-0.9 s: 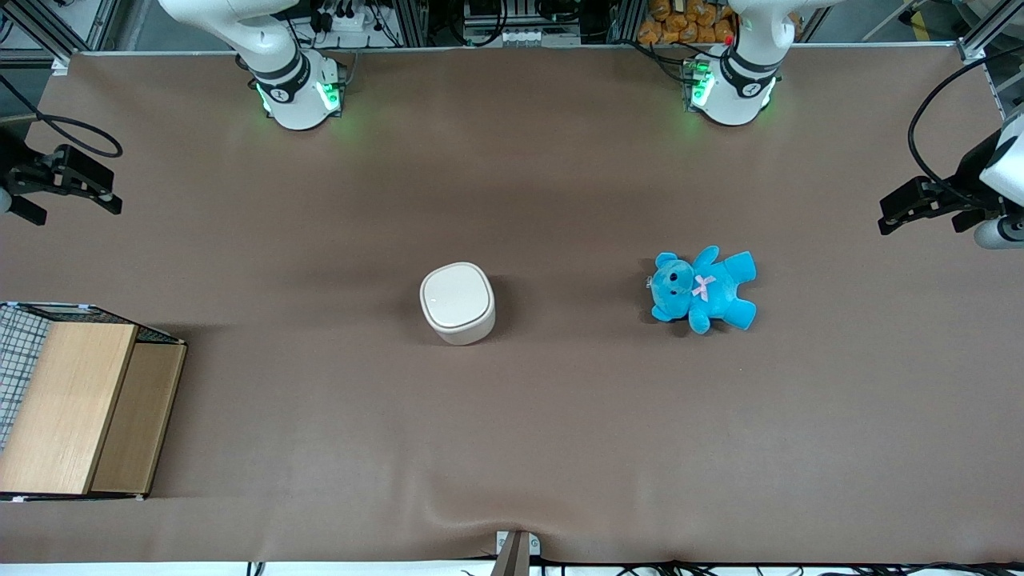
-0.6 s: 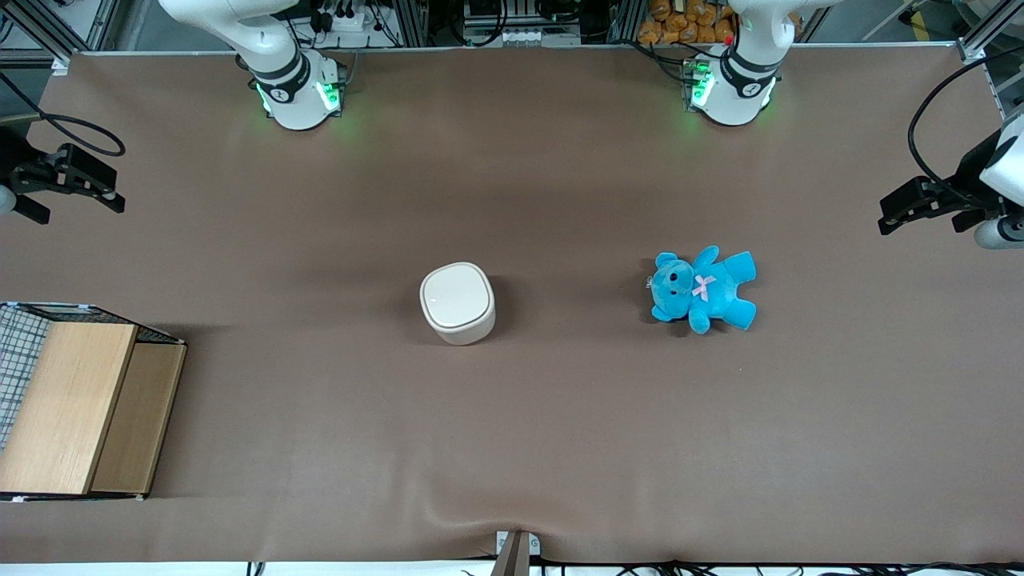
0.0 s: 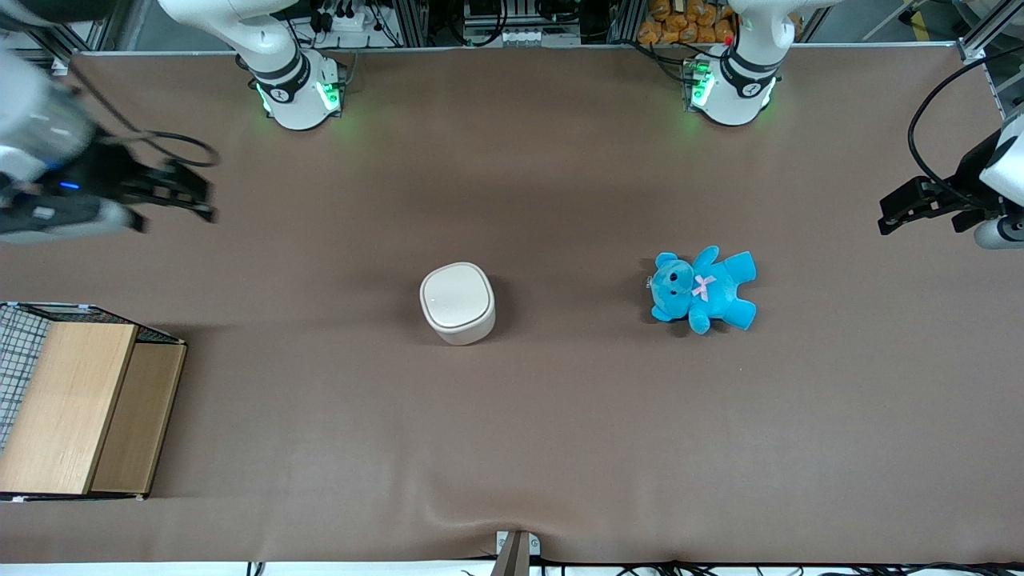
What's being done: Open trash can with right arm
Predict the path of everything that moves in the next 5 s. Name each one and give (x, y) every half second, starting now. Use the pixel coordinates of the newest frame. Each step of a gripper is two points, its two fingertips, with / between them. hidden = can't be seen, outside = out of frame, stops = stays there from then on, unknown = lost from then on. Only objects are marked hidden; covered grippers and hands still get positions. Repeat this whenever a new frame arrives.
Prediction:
gripper: (145, 227)/(209, 217) (314, 276)/(347, 269) (401, 295)/(409, 292) (422, 304)/(428, 302) (427, 307)/(432, 305) (430, 308)/(434, 306) (428, 310)/(435, 308) (340, 295)/(384, 289) (189, 248)/(250, 242) (69, 210)/(135, 202) (68, 205)/(134, 198)

